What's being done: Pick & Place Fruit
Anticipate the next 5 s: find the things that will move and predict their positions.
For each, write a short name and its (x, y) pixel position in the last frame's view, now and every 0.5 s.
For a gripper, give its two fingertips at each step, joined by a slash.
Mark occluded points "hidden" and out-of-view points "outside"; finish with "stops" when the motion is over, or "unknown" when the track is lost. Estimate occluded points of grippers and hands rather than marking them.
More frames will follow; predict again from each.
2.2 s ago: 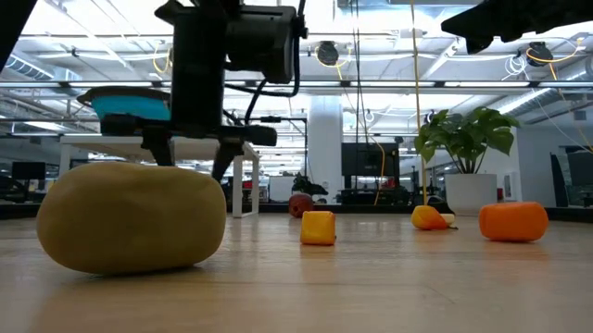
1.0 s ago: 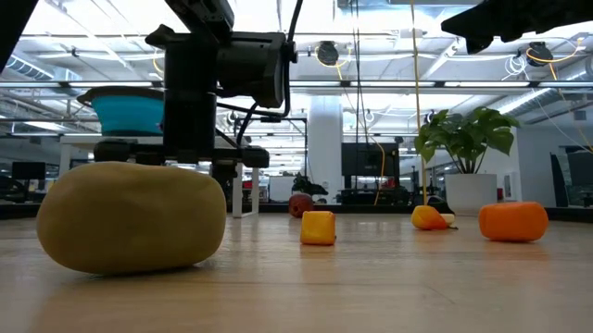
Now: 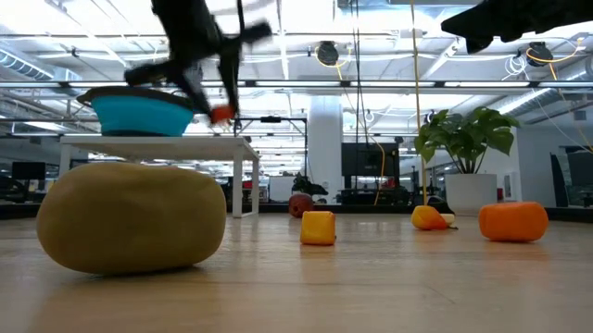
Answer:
small red-orange toy fruit: (222, 114) hidden hidden hidden hidden (247, 34) (222, 62) hidden hidden hidden hidden
robot's left gripper: (219, 127)/(236, 121) outside outside outside outside (247, 43)/(257, 36) (206, 83)/(216, 79) (174, 104)/(185, 103) (158, 111)/(169, 110) stops
robot's right gripper: (442, 29)/(442, 29) (442, 29)/(442, 29) (442, 29)/(442, 29) (442, 29)/(442, 29) (442, 29)/(442, 29) (441, 29)/(441, 29) (437, 33)/(437, 33) (432, 41)/(432, 41) (431, 51)/(431, 51) (428, 52)/(428, 52) (426, 51)/(426, 51)

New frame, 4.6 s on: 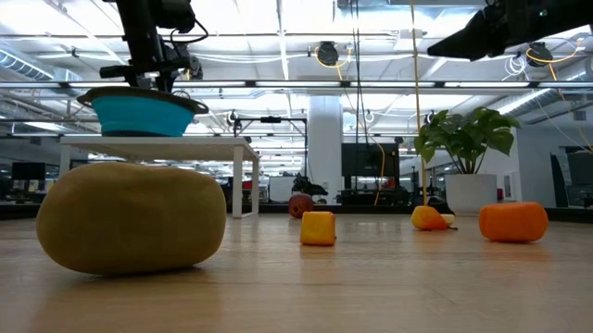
robot's left gripper: (157, 113)/(168, 111) (157, 112)/(169, 111) (158, 113)/(169, 111) (159, 112)/(169, 111) (162, 118)/(173, 117) (156, 118)/(177, 116) (163, 83)/(187, 74) (221, 32)/(239, 3) (254, 27)/outside (250, 70)/(278, 22) (110, 108)/(130, 50)
robot's right gripper: (427, 54)/(427, 54) (425, 49)/(425, 49) (425, 47)/(425, 47) (425, 47)/(425, 47) (425, 47)/(425, 47) (425, 47)/(425, 47) (425, 47)/(425, 47) (425, 46)/(425, 46) (431, 38)/(431, 38) (426, 61)/(426, 61) (422, 66)/(422, 66)

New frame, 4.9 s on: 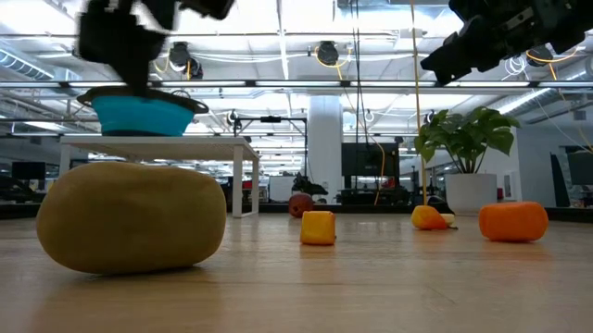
tan toy potato: (132, 218) (132, 218) (132, 218) (132, 218) (132, 218) (107, 213) (89, 217) (170, 155) (244, 65) (288, 6) hidden
robot's left gripper: (152, 104)/(174, 42) (54, 89)/(74, 13) (78, 64)/outside (134, 158)/(162, 108) (141, 179)/(189, 127) (126, 242)/(164, 212) (98, 273)/(127, 250) (164, 218)/(191, 196) (280, 79)/(302, 55) outside (267, 1)/outside
robot's right gripper: (422, 66)/(422, 66) (424, 57)/(424, 57) (448, 64)/(448, 64) (453, 69)/(453, 69) (452, 69)/(452, 69) (453, 70)/(453, 70) (452, 69)/(452, 69) stops

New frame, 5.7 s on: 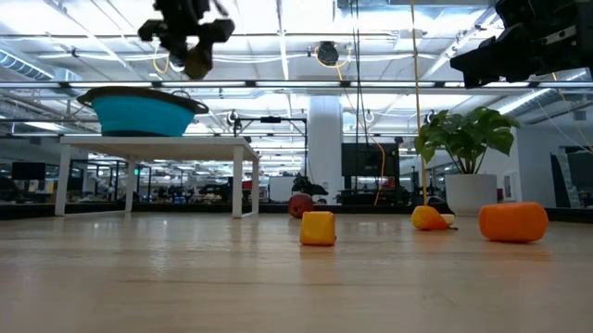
tan toy potato: (197, 63) (153, 81) (162, 92) (160, 102) (160, 102) hidden hidden hidden hidden hidden hidden
robot's left gripper: (196, 66)/(212, 67) (150, 88)/(168, 87) (158, 98)/(176, 95) (157, 111)/(174, 107) (155, 112)/(177, 107) (155, 103)/(186, 94) (213, 60)/(238, 36) (214, 48)/(238, 19) (229, 46)/(237, 34) (205, 11)/(205, 8) (167, 9)/(166, 8)
robot's right gripper: (451, 65)/(451, 65) (442, 73)/(442, 73) (442, 73)/(442, 73) (442, 73)/(442, 73) (442, 73)/(442, 73) (442, 73)/(442, 73) (441, 69)/(441, 69) (441, 75)/(441, 75) (424, 74)/(424, 74) (384, 69)/(384, 69) (333, 95)/(332, 96)

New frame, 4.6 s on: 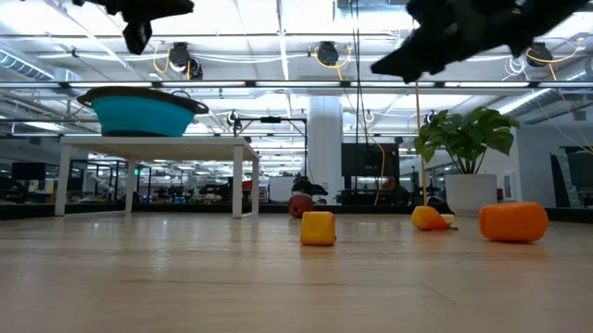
dark red round fruit: (301, 205) (301, 205) (301, 205) (301, 205) (301, 205) (301, 205) (302, 205) (317, 205) (321, 205) (319, 205) (314, 205)
robot's left gripper: (196, 7)/(196, 6) (161, 10)/(160, 9) outside outside (139, 6)/(137, 3) stops
robot's right gripper: (371, 70)/(371, 70) (325, 101)/(324, 101) (301, 142)/(299, 137) (307, 179)/(302, 169) (301, 181)/(295, 179) (306, 187)/(298, 186) (295, 188)/(288, 187) (323, 211)/(314, 210) (327, 212)/(320, 210) (319, 210)/(316, 209) (319, 211)/(315, 210)

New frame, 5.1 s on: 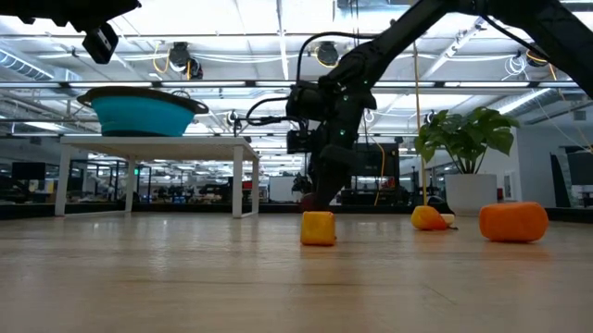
dark red round fruit: (313, 205) (301, 143) (294, 32) hidden hidden hidden hidden (271, 30) (245, 27) (234, 6) (234, 1)
robot's left gripper: (140, 2)/outside (133, 35)/(132, 32) (131, 36)/(129, 33) (131, 36)/(129, 34) (131, 36)/(129, 33) (127, 45)/(125, 42) (125, 34)/(123, 32) outside (161, 11)/(160, 8) (198, 5)/(198, 1) outside
robot's right gripper: (318, 211)/(315, 210) (304, 145)/(300, 155) (291, 24)/(285, 44) outside outside outside outside (269, 19)/(262, 38) (240, 25)/(237, 36) (228, 5)/(225, 10) outside/(227, 1)

